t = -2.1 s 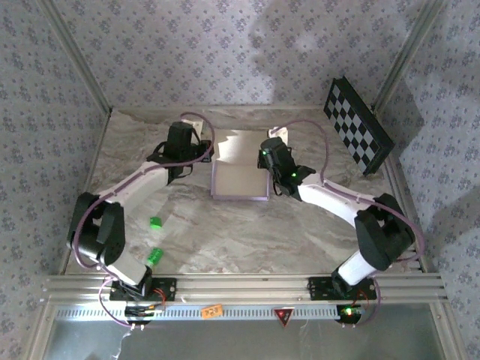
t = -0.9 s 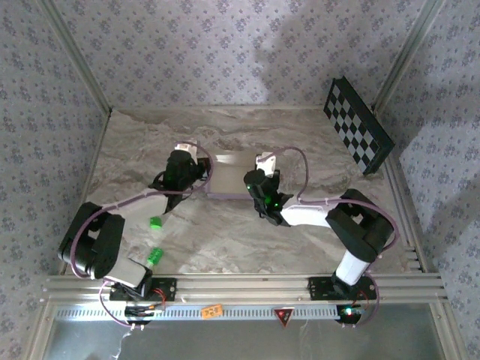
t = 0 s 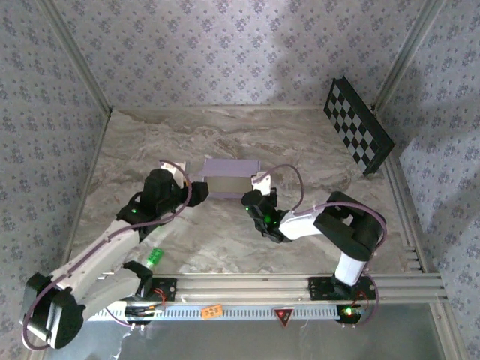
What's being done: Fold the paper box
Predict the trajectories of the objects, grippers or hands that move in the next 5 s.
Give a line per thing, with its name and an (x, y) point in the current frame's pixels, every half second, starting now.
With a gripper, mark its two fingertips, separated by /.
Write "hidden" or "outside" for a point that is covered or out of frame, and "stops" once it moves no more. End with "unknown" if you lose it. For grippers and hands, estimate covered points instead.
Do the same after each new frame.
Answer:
lavender paper box: (231, 178) (229, 178) (229, 178) (229, 178) (228, 178) (228, 179) (229, 188) (232, 200) stops
robot's left gripper: (190, 183)/(206, 184) (204, 164)/(215, 166) (208, 175)/(218, 175) (209, 187)/(219, 187) (208, 185)/(218, 184) (209, 185)/(216, 185) (209, 189)/(216, 189) (205, 200)/(214, 200) (196, 208)/(209, 205) (202, 213)/(212, 211) (206, 213)/(211, 212)
robot's right gripper: (259, 182)/(259, 182) (255, 187)/(262, 187) (260, 188)/(274, 185) (255, 174)/(268, 173) (238, 176)/(246, 175) (240, 182)/(247, 182) (243, 185)/(248, 185) (250, 200)/(257, 200) (258, 196)/(267, 196) (257, 204)/(264, 205) (259, 204)/(261, 204)

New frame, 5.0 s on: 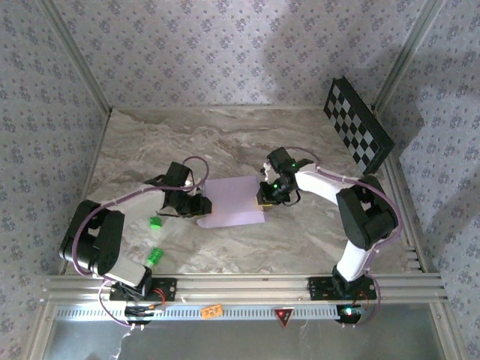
lavender paper box: (233, 202) (234, 211) (238, 223) (238, 223) (238, 223) (241, 228) (240, 228) (240, 227) (239, 225) (237, 221) (236, 216)
robot's left gripper: (206, 213)/(211, 212) (207, 228)/(212, 227) (200, 227)/(214, 227) (215, 191)/(227, 195) (224, 199)/(232, 202) (226, 204)/(230, 206) (225, 202)/(229, 204) (225, 202)/(228, 204) (225, 200)/(227, 201) (223, 197)/(226, 198) (223, 195)/(225, 196)
robot's right gripper: (259, 204)/(261, 204) (262, 210)/(263, 210) (262, 219)/(272, 217) (268, 204)/(279, 203) (270, 204)/(281, 203) (270, 204)/(281, 203) (270, 204)/(281, 203) (265, 205)/(276, 203) (246, 248)/(249, 222) (251, 248)/(247, 222) (247, 244)/(242, 218)

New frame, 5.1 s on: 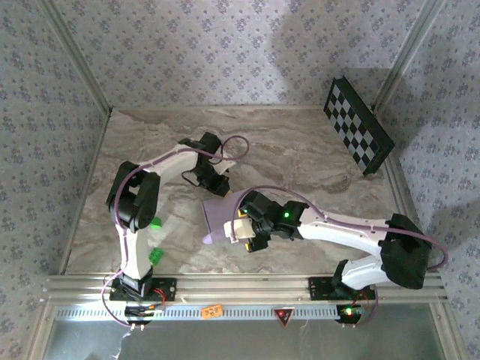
lavender paper box: (235, 215) (235, 205) (237, 199) (240, 199) (246, 209) stops
robot's left gripper: (223, 195)/(225, 195) (223, 193)/(225, 194) (222, 195)/(224, 196) (204, 169)/(207, 170) (192, 173)/(200, 174) (196, 181)/(208, 184) (202, 196)/(214, 199) (206, 200)/(217, 203) (208, 198)/(216, 199) (212, 199)/(216, 200) (202, 187)/(218, 194)
robot's right gripper: (247, 242)/(242, 217) (243, 225)/(238, 202) (240, 206)/(236, 191) (243, 200)/(241, 188) (250, 212)/(250, 197) (248, 193)/(255, 174) (271, 188)/(291, 176) (274, 204)/(292, 196) (274, 201)/(287, 195) (274, 203)/(284, 200) (275, 205)/(288, 200)

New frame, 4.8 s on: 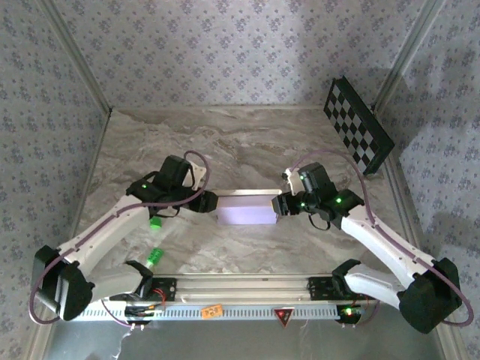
robot's left gripper: (204, 198)/(216, 201) (214, 177)/(228, 191) (240, 183)/(246, 207) (248, 197)/(248, 213) (247, 199)/(247, 211) (246, 200)/(246, 208) stops
robot's right gripper: (274, 203)/(285, 199) (278, 202)/(294, 196) (283, 200)/(300, 193) (284, 199)/(301, 192) (285, 199)/(302, 192) (284, 197)/(298, 193) (279, 198)/(288, 195) (276, 199)/(281, 197) (277, 199)/(280, 198) (276, 197)/(277, 197) (274, 197)/(275, 197)

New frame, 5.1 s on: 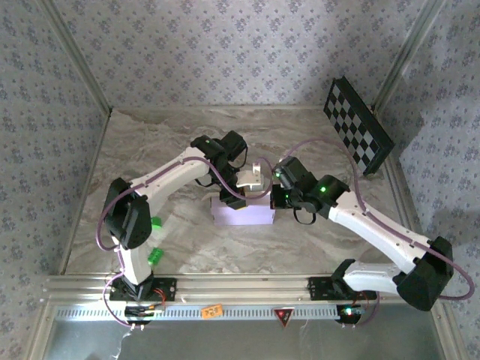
robot's left gripper: (243, 199)/(243, 207) (243, 198)/(243, 207) (229, 170)/(237, 187) (187, 192)/(203, 199) (197, 199)/(206, 201) (197, 200)/(208, 203) (203, 206)/(206, 207) (209, 205)/(209, 205) (213, 202)/(214, 202) (210, 206)/(211, 206) (206, 203)/(212, 203)

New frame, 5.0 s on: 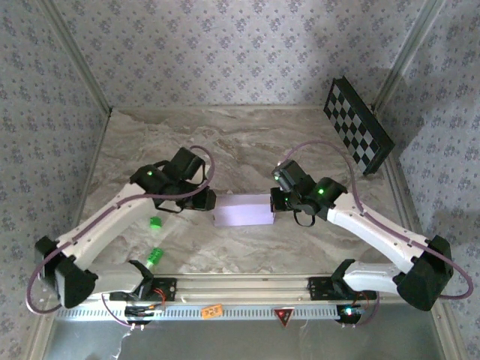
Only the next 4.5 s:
lavender paper box: (243, 210) (242, 210) (242, 210) (242, 210) (243, 213) (244, 219) (246, 248) (246, 254) stops
robot's left gripper: (206, 203)/(212, 204) (203, 194)/(211, 195) (205, 192)/(210, 193) (207, 197)/(211, 197) (206, 201)/(210, 201) (204, 206)/(208, 206) (205, 206)/(211, 206) (229, 211)/(240, 218) (234, 218)/(241, 227) (236, 223)/(239, 226)
robot's right gripper: (276, 199)/(276, 199) (275, 199)/(275, 199) (275, 199)/(275, 199) (273, 200)/(279, 200) (267, 186)/(274, 186) (269, 204)/(272, 204) (268, 200)/(272, 199) (275, 208)/(280, 207) stops

